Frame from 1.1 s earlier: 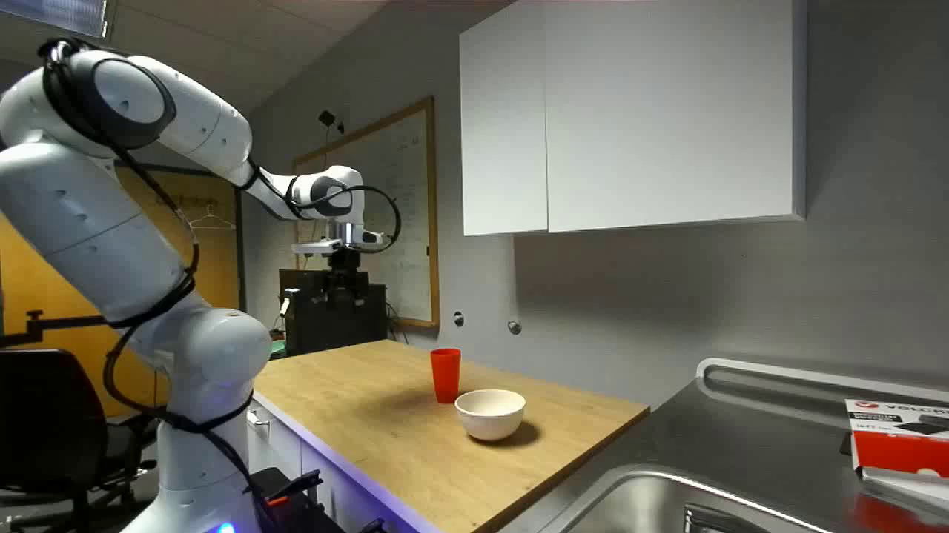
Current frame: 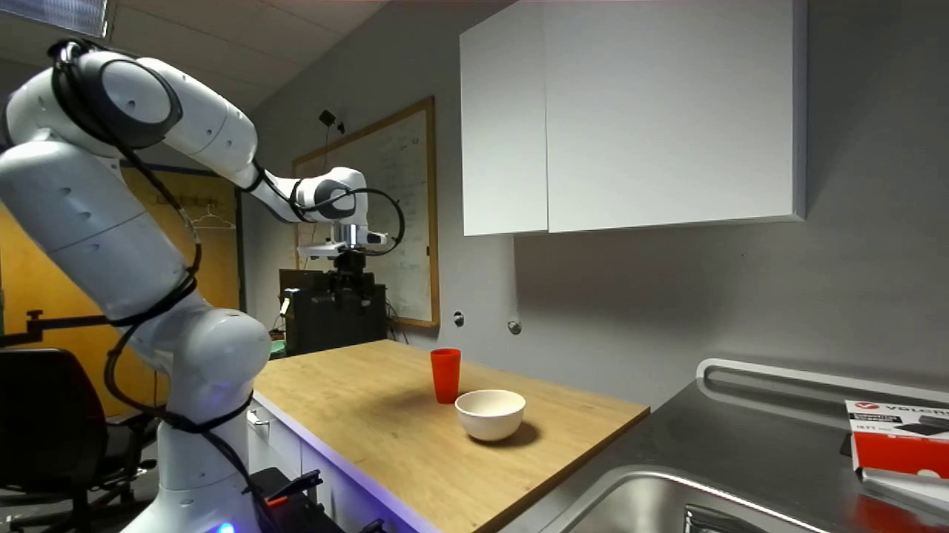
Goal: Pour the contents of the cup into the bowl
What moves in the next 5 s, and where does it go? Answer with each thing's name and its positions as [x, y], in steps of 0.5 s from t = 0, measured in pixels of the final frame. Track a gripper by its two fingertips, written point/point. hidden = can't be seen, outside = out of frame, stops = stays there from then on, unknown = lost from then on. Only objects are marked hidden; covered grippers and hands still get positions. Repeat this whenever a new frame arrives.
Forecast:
red plastic cup: [446, 375] [446, 375] [446, 375] [446, 375] [446, 375] [446, 375] [445, 374] [446, 369] [463, 355] [471, 356] [478, 363]
gripper: [363, 312]/[340, 309] [392, 320]/[369, 316] [418, 326]/[396, 323] [439, 330]/[417, 326] [442, 345]/[420, 339] [441, 357]/[422, 350] [436, 360]/[430, 357] [438, 354]/[437, 354] [455, 342]/[454, 341] [464, 341]/[463, 341] [470, 350]/[469, 349]

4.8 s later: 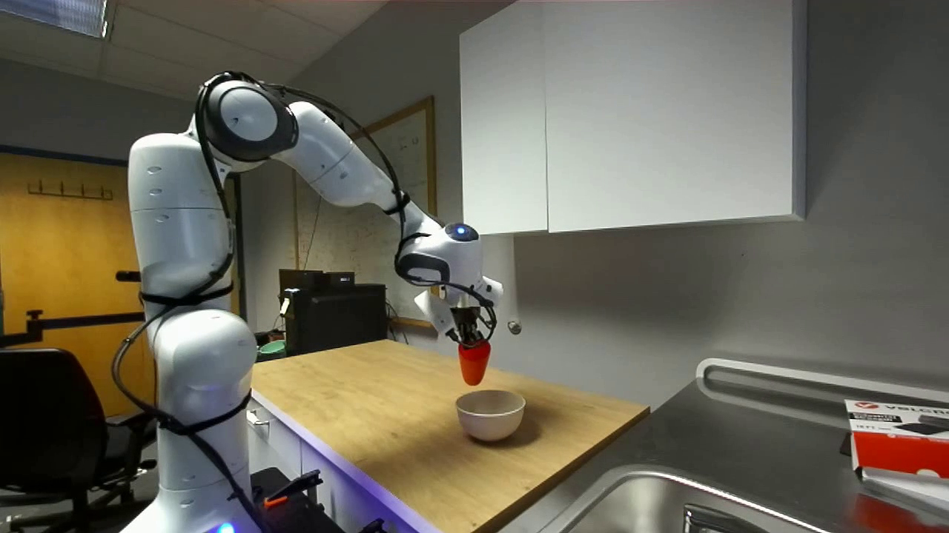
red plastic cup: [474, 361] [484, 365] [490, 360] [493, 349] hidden hidden hidden [504, 331] hidden hidden hidden
gripper: [466, 346]/[466, 345] [476, 356]/[475, 355] [484, 351]/[483, 350] [482, 336]/[481, 335] [483, 333]/[483, 332] [488, 332]/[487, 331] [491, 322]/[490, 320] [492, 309]/[491, 308] stops

